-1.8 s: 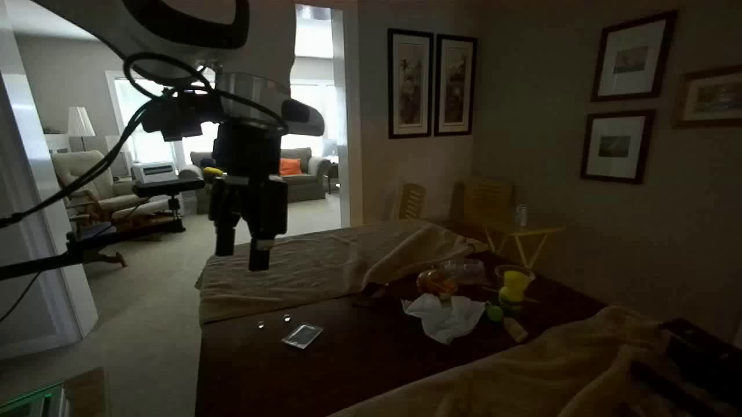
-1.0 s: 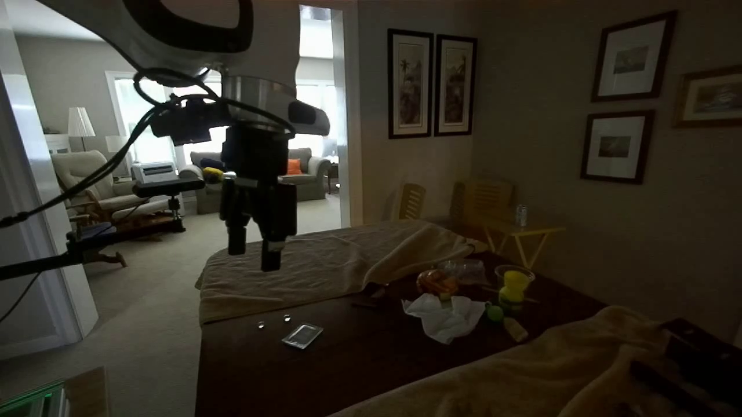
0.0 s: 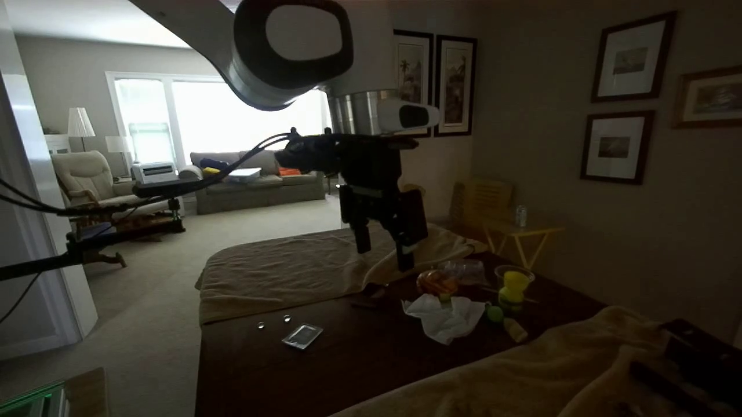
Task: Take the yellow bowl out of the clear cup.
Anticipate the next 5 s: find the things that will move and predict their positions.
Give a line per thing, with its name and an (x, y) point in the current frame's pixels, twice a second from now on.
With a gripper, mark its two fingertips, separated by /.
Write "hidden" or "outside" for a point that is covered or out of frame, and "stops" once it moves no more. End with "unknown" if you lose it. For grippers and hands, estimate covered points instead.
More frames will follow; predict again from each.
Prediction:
gripper: (408, 268)/(369, 252) (418, 272)/(382, 254) (485, 252)/(451, 233) (501, 237)/(468, 221) (508, 232)/(475, 217) (514, 246)/(486, 227) (518, 253)/(492, 234) (520, 257)/(495, 237) (523, 258)/(498, 238) (522, 271)/(498, 248) (521, 271)/(495, 248)

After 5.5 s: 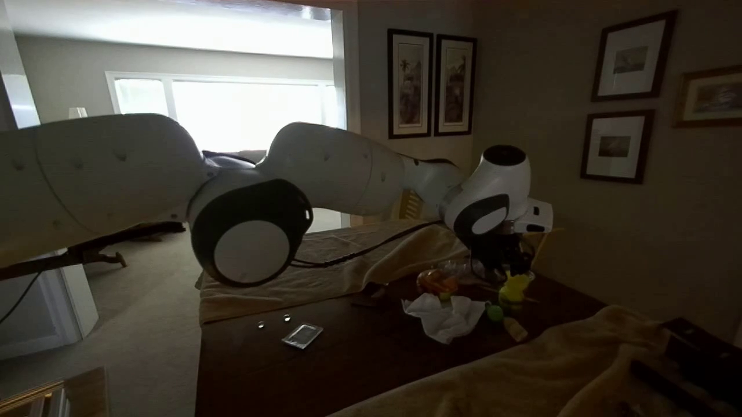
small yellow bowl: (516, 281) (516, 281) (516, 281) (516, 282) (514, 285) (513, 288) (507, 290) (501, 291) (497, 290) (504, 283) (515, 285)
clear plastic cup: (514, 281) (514, 281) (514, 281) (514, 282) (512, 284) (511, 287) (507, 288) (503, 290) (499, 289) (504, 284) (512, 287)
gripper: (515, 274)/(495, 255) (513, 279)/(498, 263) (506, 277)/(501, 272) (513, 269)/(501, 258) (510, 273)/(498, 264) (518, 279)/(504, 269) (518, 279)/(504, 271) (499, 276)/(488, 270) (493, 277)/(483, 271) (509, 268)/(495, 260) (515, 272)/(501, 265)

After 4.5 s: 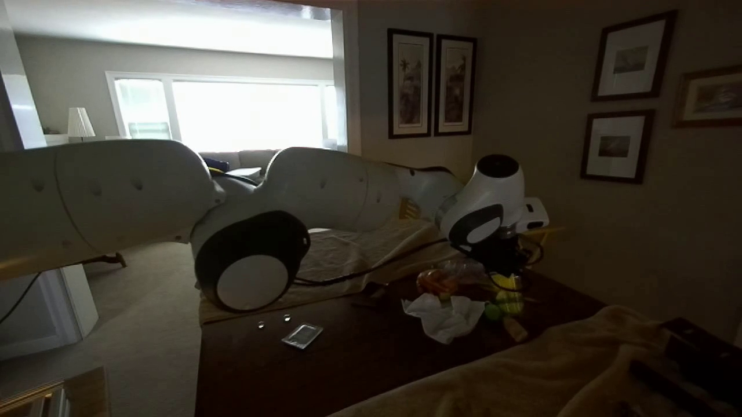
small yellow bowl: (504, 283) (516, 286) (518, 290) (500, 286) stops
gripper: (510, 268)/(495, 260) (515, 272)/(501, 265) (514, 275)/(501, 268) (516, 268)/(501, 261) (515, 264)/(502, 257) (523, 261)/(509, 254) (514, 269)/(502, 261) (511, 276)/(499, 268) (508, 283)/(495, 273) (502, 288)/(491, 279) (506, 292)/(497, 284)

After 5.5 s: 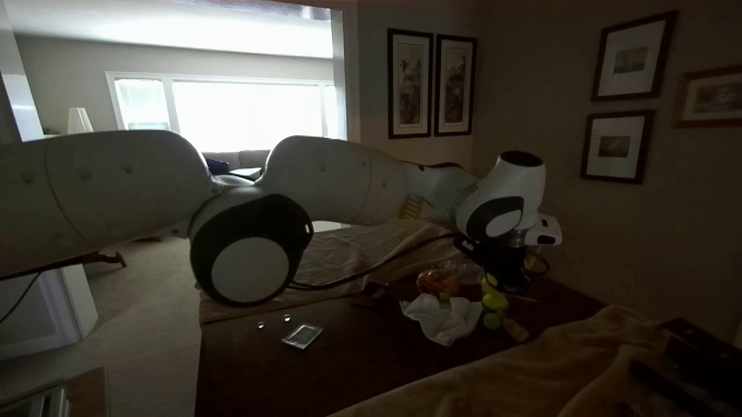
small yellow bowl: (493, 287) (493, 287) (495, 286) (496, 286) (497, 286) (498, 286) (499, 286) (505, 267) (492, 247) (456, 248) (429, 273)
gripper: (503, 291)/(502, 290) (508, 288)/(503, 284) (517, 287)/(495, 272) (512, 283)/(493, 270) (505, 280)/(491, 271) (498, 278)/(491, 273) (496, 278)/(494, 276) (508, 257)/(507, 256) (491, 233)/(489, 233) (450, 235)/(448, 235) (427, 264)/(425, 263)

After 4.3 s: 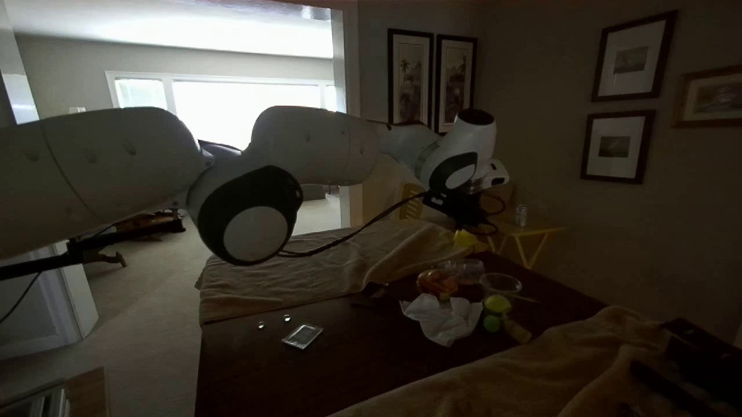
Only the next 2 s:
small yellow bowl: (465, 240) (438, 264) (417, 283) (405, 293) (405, 293)
gripper: (462, 229)/(460, 228) (433, 255)/(431, 254) (427, 271)/(417, 267) (458, 255)/(432, 246) (493, 248)/(458, 243)

